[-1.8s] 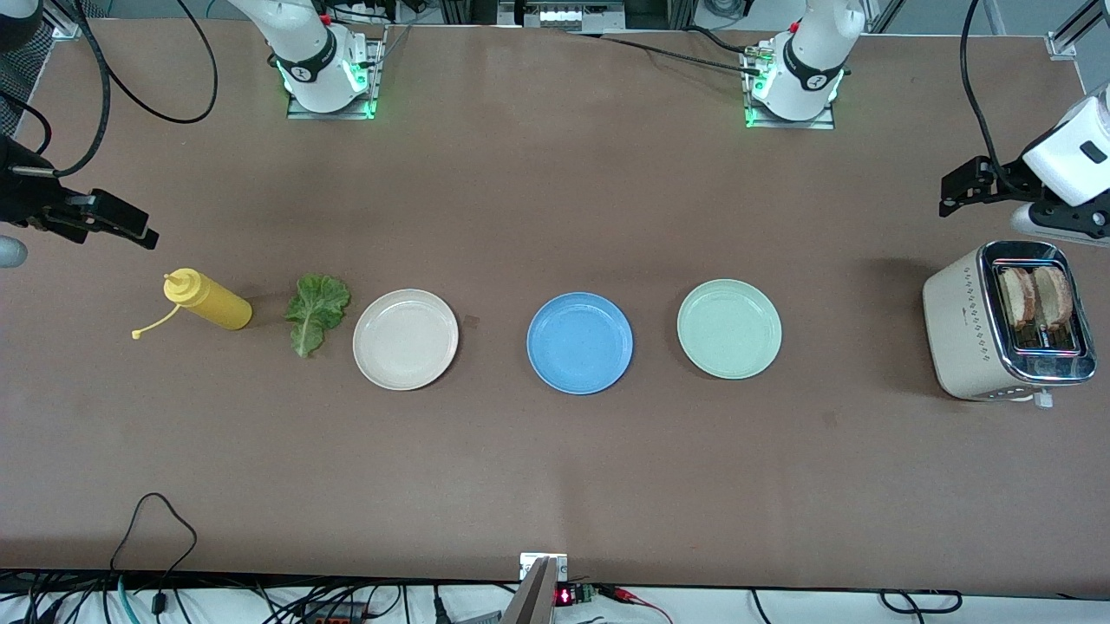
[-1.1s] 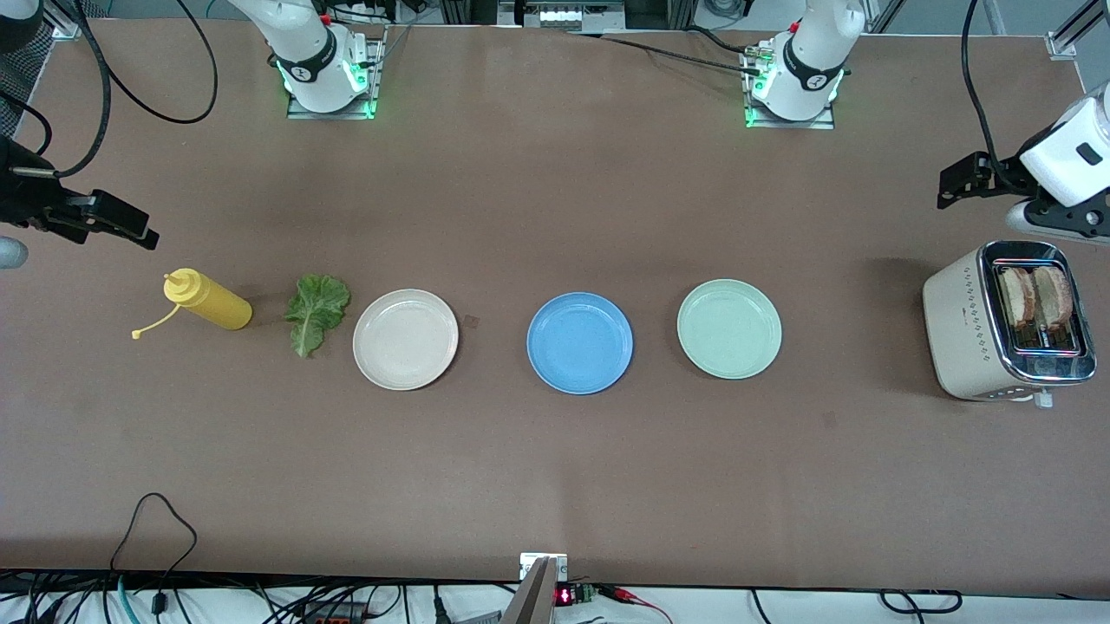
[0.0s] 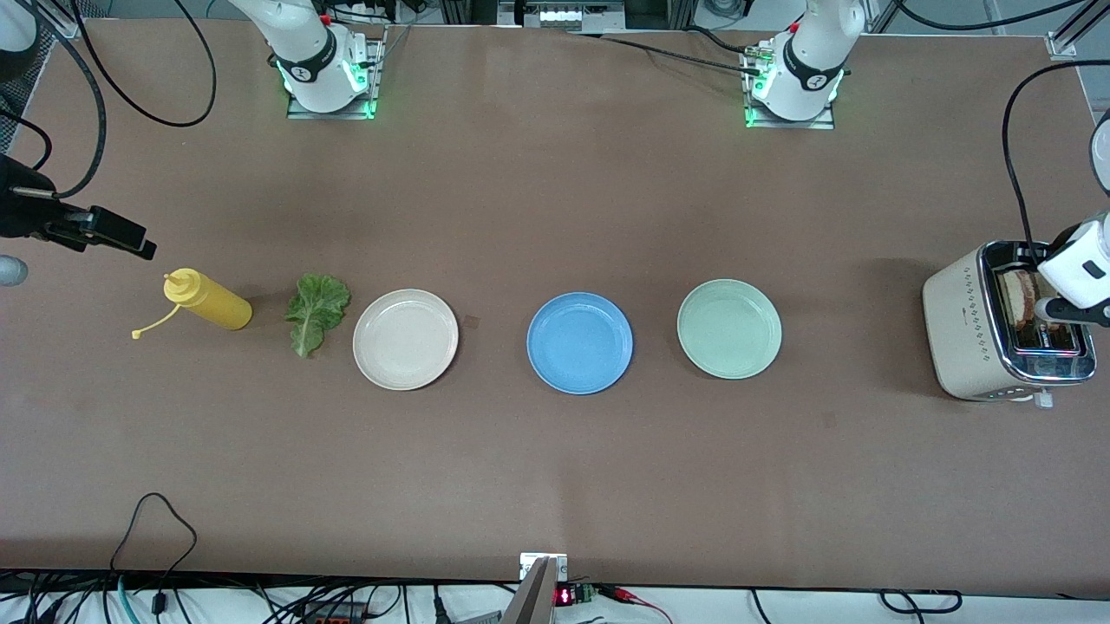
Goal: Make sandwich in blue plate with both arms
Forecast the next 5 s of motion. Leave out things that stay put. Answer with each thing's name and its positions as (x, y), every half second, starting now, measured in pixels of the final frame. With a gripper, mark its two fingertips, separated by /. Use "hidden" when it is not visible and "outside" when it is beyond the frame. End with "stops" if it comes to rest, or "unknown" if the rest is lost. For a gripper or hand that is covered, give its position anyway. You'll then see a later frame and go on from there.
bread slice: (1015, 298) (1015, 298) (1016, 300) (1008, 299) (955, 281) (902, 262) (749, 288) (606, 332) (576, 335) (574, 338) (582, 341)
robot's left gripper: (1000, 268)/(1068, 273) (998, 284)/(1043, 288) (1003, 291)/(1041, 295) (1015, 291)/(1020, 291) (1046, 247)/(1053, 248) (939, 238)/(945, 239) (732, 250)/(736, 252) (617, 321)/(619, 322) (588, 326)/(590, 327) (590, 327)/(598, 334) (645, 303)/(675, 330)
robot's right gripper: (87, 245)/(149, 253) (101, 253)/(162, 260) (119, 261)/(179, 267) (143, 262)/(203, 266) (160, 261)/(220, 263) (156, 251)/(220, 253) (211, 297)/(269, 297) (230, 315)/(282, 318) (264, 332)/(309, 337) (285, 335)/(321, 339) (304, 337)/(308, 338)

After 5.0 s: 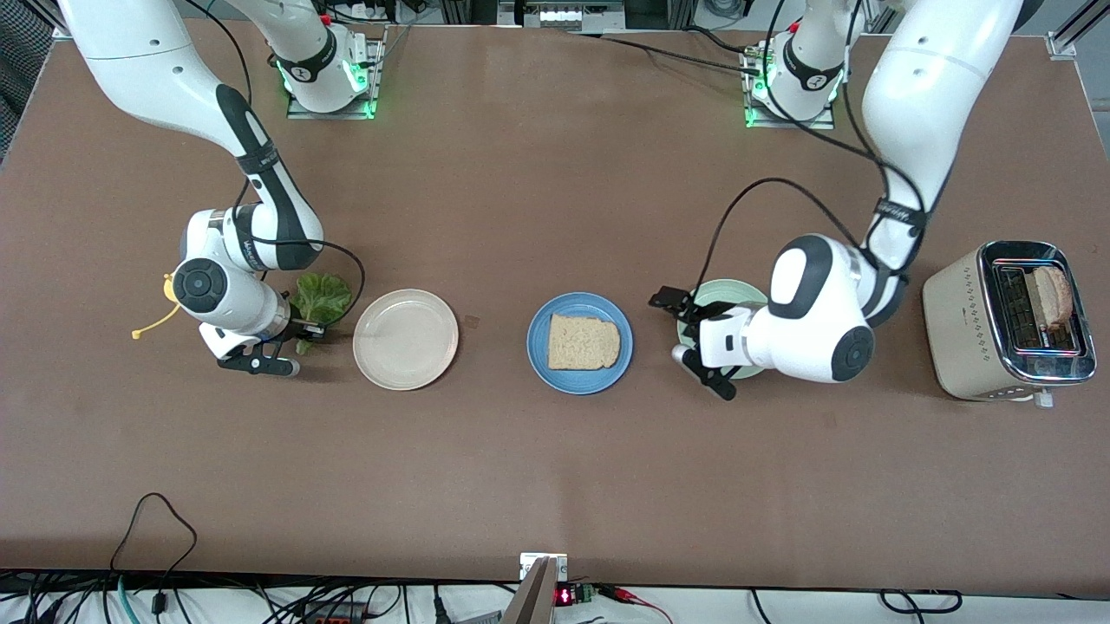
green lettuce leaf: (317, 309) (303, 304) (394, 275) (511, 311) (586, 337) stops
robot's left gripper: (653, 300)/(683, 328) (771, 279)/(817, 312) (888, 248)/(952, 277) (943, 239)/(1017, 256) (927, 229)/(998, 242) (924, 226)/(995, 239) stops
robot's right gripper: (304, 337)/(307, 338) (286, 337)/(288, 338) (363, 309)/(365, 310) (500, 331)/(501, 333) (556, 351)/(556, 353) (554, 341)/(562, 366) (467, 326)/(492, 368) (288, 287)/(330, 315) (132, 249)/(186, 247) (66, 262)/(114, 235) (91, 292)/(121, 248)

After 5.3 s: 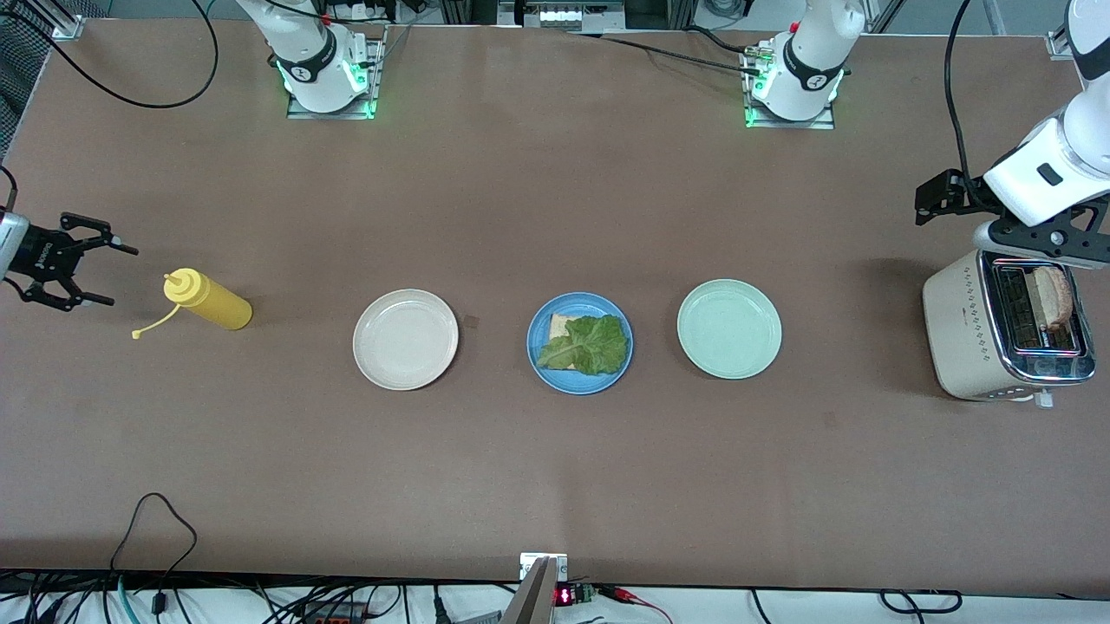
yellow mustard bottle: (208, 300) (208, 300) (208, 300) (208, 300) (214, 307) (220, 320) (249, 333) (349, 323) (437, 316) (459, 323) (482, 329)
robot's right gripper: (116, 300)/(138, 254) (151, 302)/(165, 256) (188, 317)/(197, 272) (203, 325)/(212, 281) (221, 333)/(228, 288) (249, 338)/(253, 307) (253, 361)/(257, 330) (341, 349)/(344, 324) (442, 329)/(445, 306) (486, 333)/(489, 312) (480, 345)/(482, 325)

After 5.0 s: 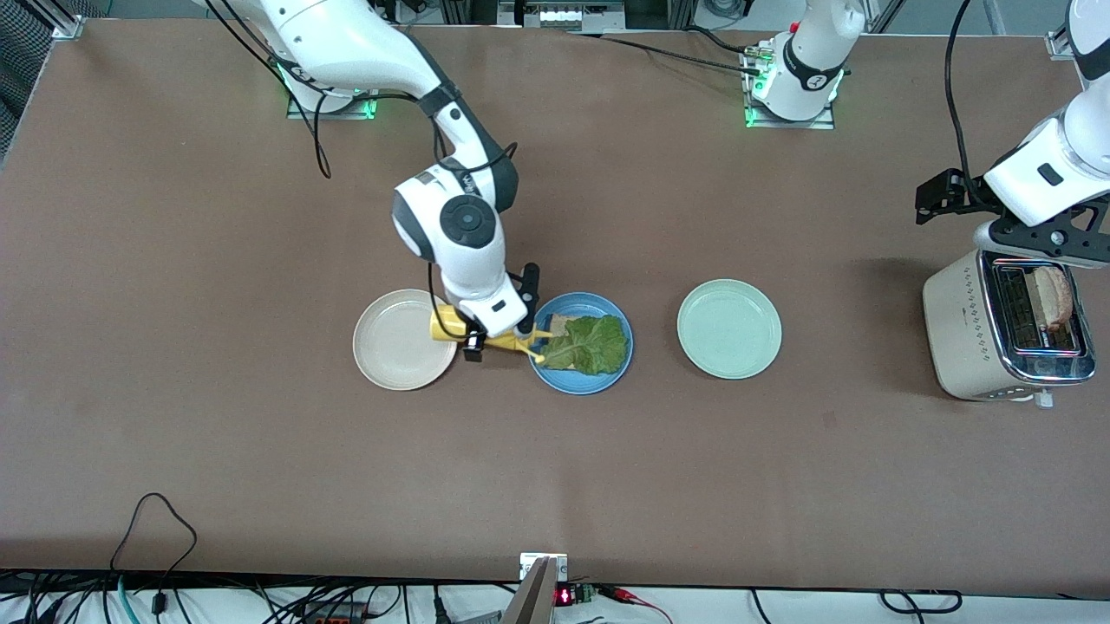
yellow mustard bottle: (484, 329) (376, 332) (261, 329) (236, 312) (216, 295) (206, 284) (223, 288) stops
robot's left gripper: (920, 218)/(991, 230) (920, 216)/(990, 228) (920, 216)/(990, 228) (920, 216)/(990, 228) (919, 216)/(990, 228) (919, 216)/(989, 228) (924, 213)/(992, 222) (1005, 259)/(1075, 259) (1017, 301)/(1084, 306) (1035, 298)/(1064, 302) (1061, 285)/(1071, 287)
robot's right gripper: (476, 348)/(479, 328) (382, 362)/(389, 338) (261, 351)/(265, 325) (220, 321)/(223, 298) (219, 293)/(221, 272) (235, 299)/(238, 278) (249, 301)/(251, 280) (239, 310)/(244, 267) (220, 311)/(227, 268) (142, 316)/(151, 271) (40, 298)/(55, 237)

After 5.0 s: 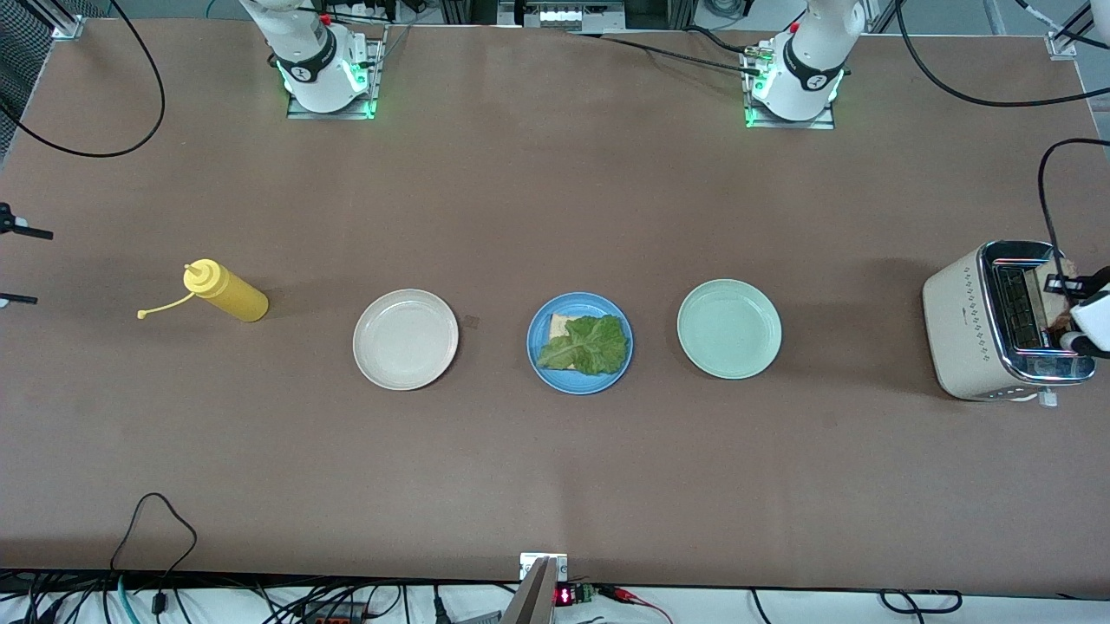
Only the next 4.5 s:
bread slice: (1051, 295) (1027, 261) (842, 273) (657, 286) (584, 331) (576, 336) stops
robot's left gripper: (1058, 288)/(1067, 289) (1047, 246)/(1057, 248) (815, 240)/(821, 242) (671, 277)/(675, 280) (601, 324)/(604, 326) (592, 330)/(595, 332) (628, 332)/(644, 354) (707, 303)/(739, 338) (793, 276)/(850, 301) (908, 230)/(981, 241)
robot's right gripper: (43, 299)/(57, 240) (72, 283)/(111, 217) (146, 220)/(214, 187) (126, 224)/(197, 213) (131, 233)/(201, 223) (103, 232)/(172, 226) (113, 236)/(183, 229) (124, 241)/(192, 234) (120, 240)/(188, 234) (102, 240)/(170, 236)

